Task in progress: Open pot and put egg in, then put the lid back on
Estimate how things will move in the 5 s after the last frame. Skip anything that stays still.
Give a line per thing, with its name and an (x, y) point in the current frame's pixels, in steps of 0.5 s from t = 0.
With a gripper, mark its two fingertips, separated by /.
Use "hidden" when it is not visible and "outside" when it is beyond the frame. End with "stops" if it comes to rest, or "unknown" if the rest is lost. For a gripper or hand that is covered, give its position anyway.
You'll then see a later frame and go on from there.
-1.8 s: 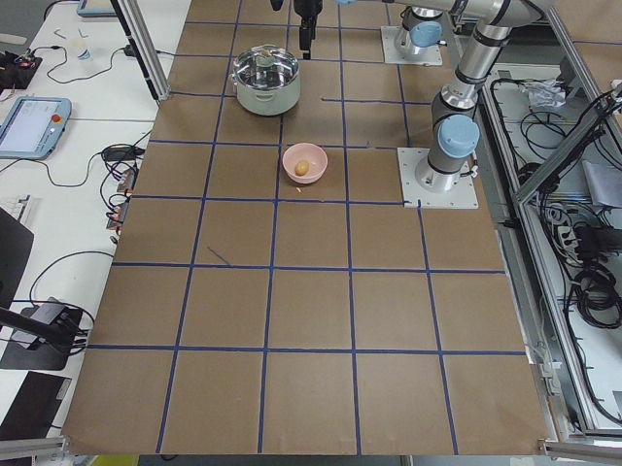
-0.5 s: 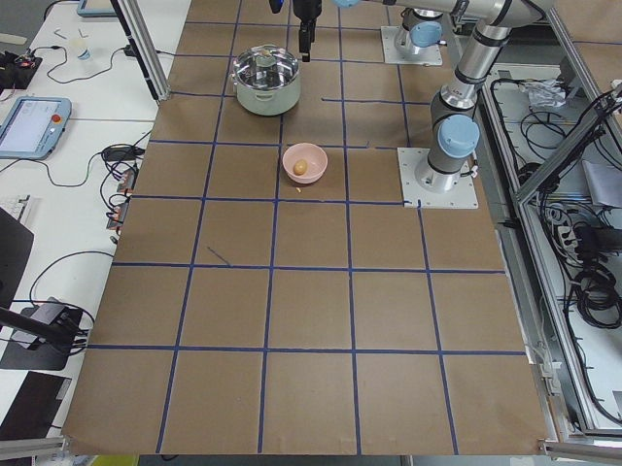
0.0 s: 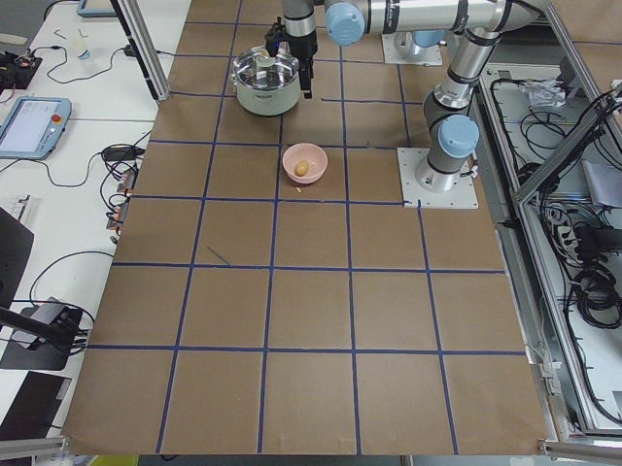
glass pot lid: (265, 66) (265, 66) (265, 66) (265, 66) (265, 66) (266, 64) (267, 46) (269, 28) (271, 12) (274, 4) (276, 0)
robot's left gripper: (309, 95)/(310, 76) (312, 135)/(314, 115) (312, 159)/(315, 140) (303, 165)/(308, 146) (302, 168)/(310, 149) (302, 169)/(310, 150) (298, 171)/(307, 153) (297, 174)/(306, 156) stops
robot's right gripper: outside (257, 26)/(263, 15) (257, 53)/(263, 40) (258, 61)/(263, 49) (260, 65)/(264, 55) (262, 65)/(265, 57) (261, 57)/(264, 49) (260, 40)/(263, 32) (267, 2)/outside outside outside

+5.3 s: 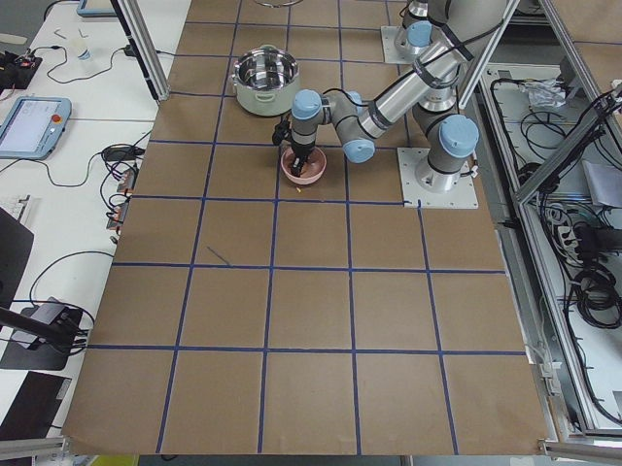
brown egg: (298, 168) (298, 167) (297, 166) (296, 156) (293, 143) (279, 117) (266, 91) (256, 71) hidden (265, 84) (265, 84)
robot's left gripper: (298, 175)/(304, 163) (298, 175)/(304, 162) (296, 174)/(302, 162) (295, 169)/(300, 157) (294, 148)/(299, 135) (274, 105)/(277, 92) (255, 73)/(257, 62) (261, 82)/(263, 71) (266, 88)/(269, 77) (266, 88)/(269, 74) (264, 79)/(269, 63)

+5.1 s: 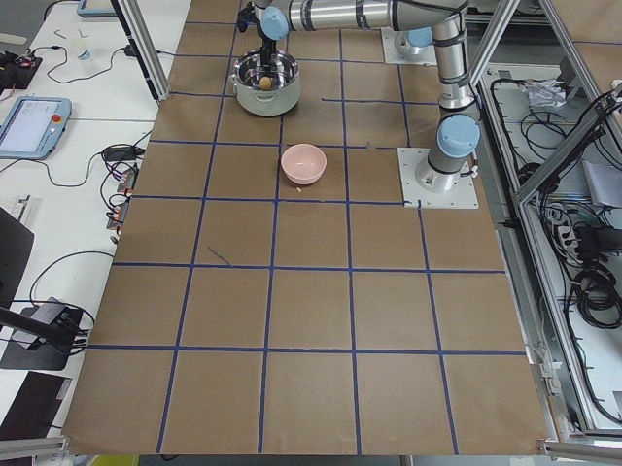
glass pot lid: hidden hidden (272, 26) (265, 50) (263, 62) stops
robot's left gripper: (267, 73)/(271, 56) (282, 55)/(286, 37) (291, 61)/(295, 42) (301, 67)/(304, 48) stops
robot's right gripper: outside outside (265, 28)/(268, 21) (257, 51)/(262, 45) (256, 60)/(261, 54) (258, 61)/(262, 54) (258, 61)/(262, 54) (258, 61)/(262, 54) (258, 61)/(263, 53) stops

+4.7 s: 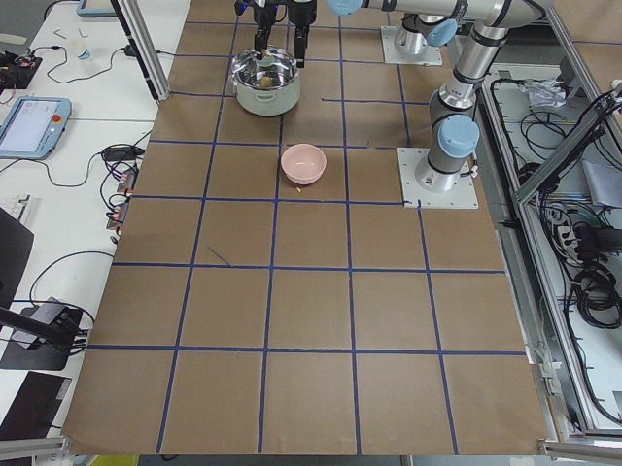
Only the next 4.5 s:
robot's right gripper: (258, 60)/(263, 50) (258, 58)/(262, 48) (255, 56)/(260, 46) (250, 54)/(255, 45) (252, 57)/(257, 47) (255, 57)/(259, 47) (256, 56)/(260, 46) (251, 50)/(256, 40) (250, 48)/(255, 39) (250, 29)/(255, 19)

